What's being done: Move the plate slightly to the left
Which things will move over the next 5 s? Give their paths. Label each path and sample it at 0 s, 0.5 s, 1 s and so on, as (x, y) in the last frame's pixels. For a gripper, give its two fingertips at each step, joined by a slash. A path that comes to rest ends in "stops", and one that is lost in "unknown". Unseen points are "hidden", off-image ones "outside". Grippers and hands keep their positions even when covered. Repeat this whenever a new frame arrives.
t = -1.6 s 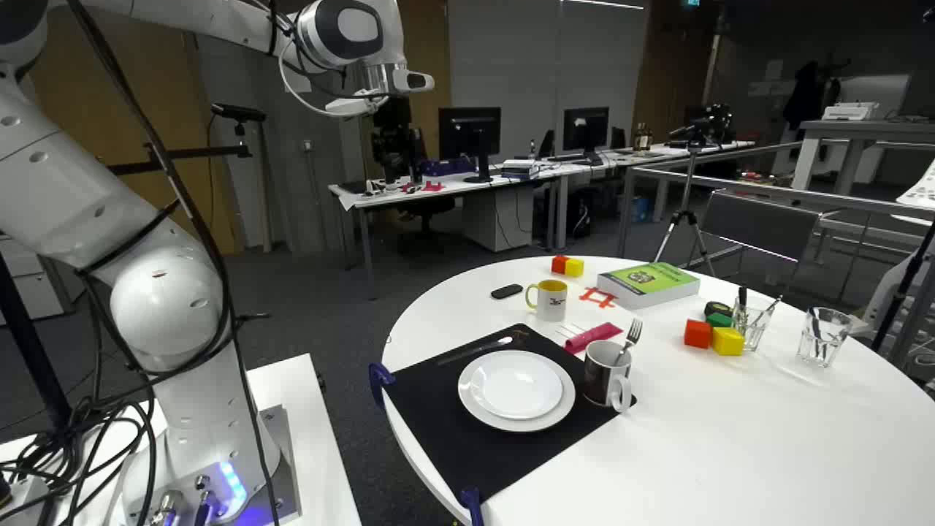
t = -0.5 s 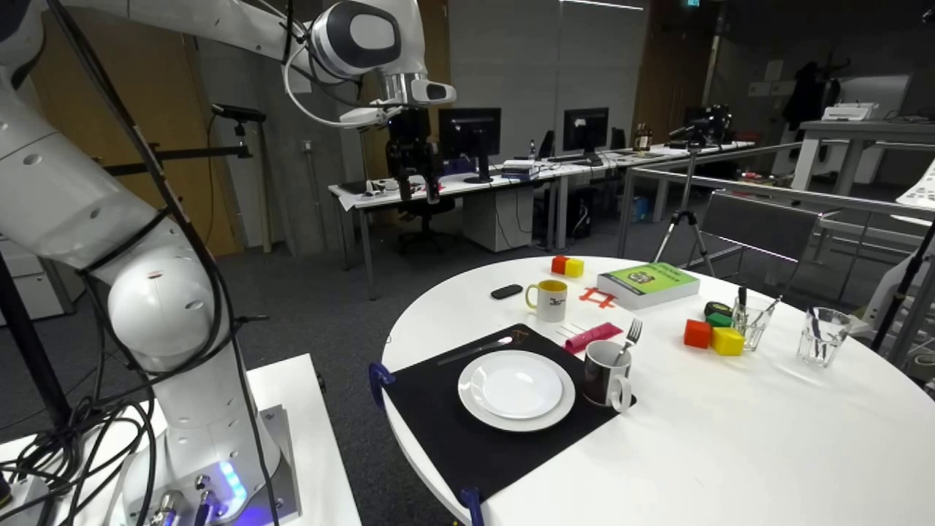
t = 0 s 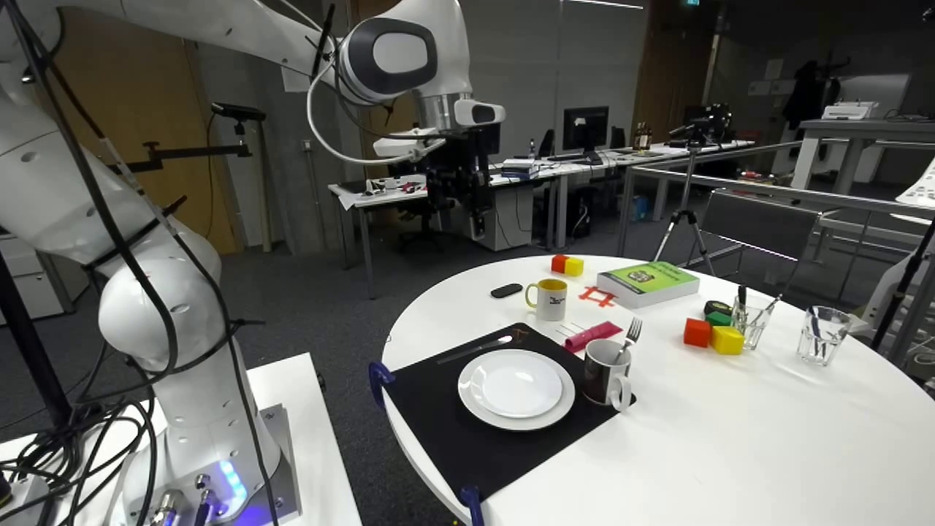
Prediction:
gripper: (480, 239)/(449, 232) (508, 274)/(480, 261) (517, 318)/(508, 295) (525, 347)/(538, 320) (539, 337)/(574, 315) (528, 316)/(569, 298) (528, 317)/(569, 298) (539, 327)/(579, 307) (561, 361)/(600, 337) (562, 386)/(596, 359) (554, 400)/(587, 375)

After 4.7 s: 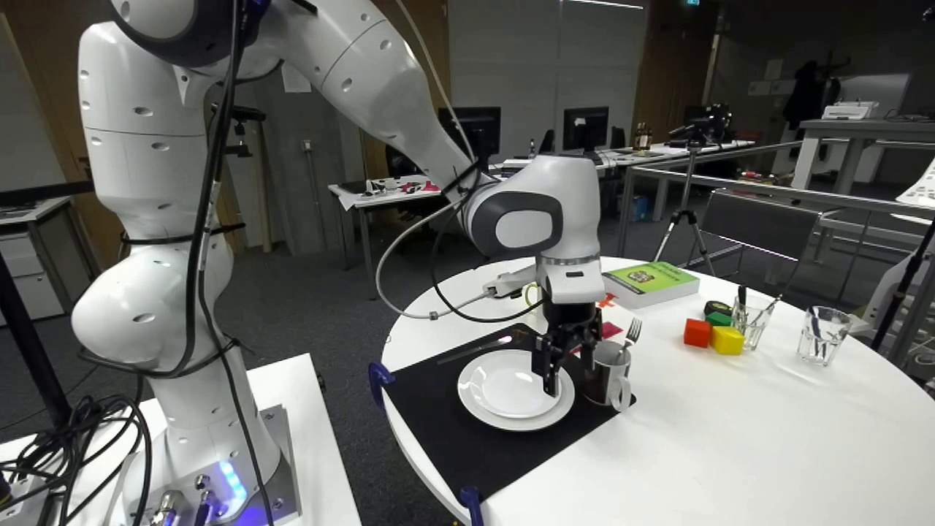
gripper: (556, 395)/(588, 370) (556, 400)/(590, 376) (558, 405)/(591, 381) (565, 422)/(595, 395) (559, 428)/(588, 402) (560, 432)/(587, 407) (562, 434)/(588, 409) (561, 434)/(587, 410) (559, 439)/(586, 415) (555, 433)/(582, 411) (549, 429)/(575, 408)

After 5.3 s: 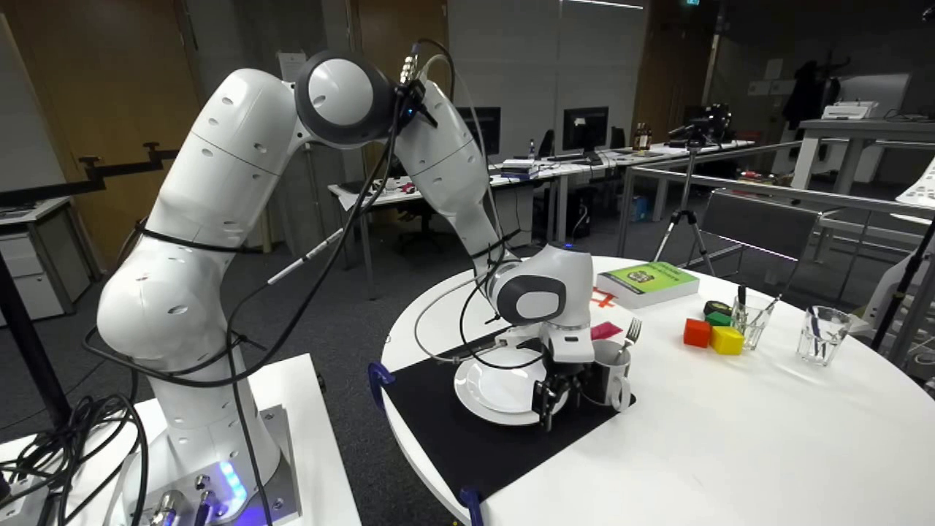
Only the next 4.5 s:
gripper: (547, 428)/(573, 407) (547, 427)/(572, 407) (547, 426)/(571, 406) (553, 429)/(578, 408) (557, 416)/(579, 395) (565, 382)/(584, 359) (564, 347)/(576, 326) (553, 324)/(557, 304) (540, 307)/(537, 289) (536, 303)/(531, 286)

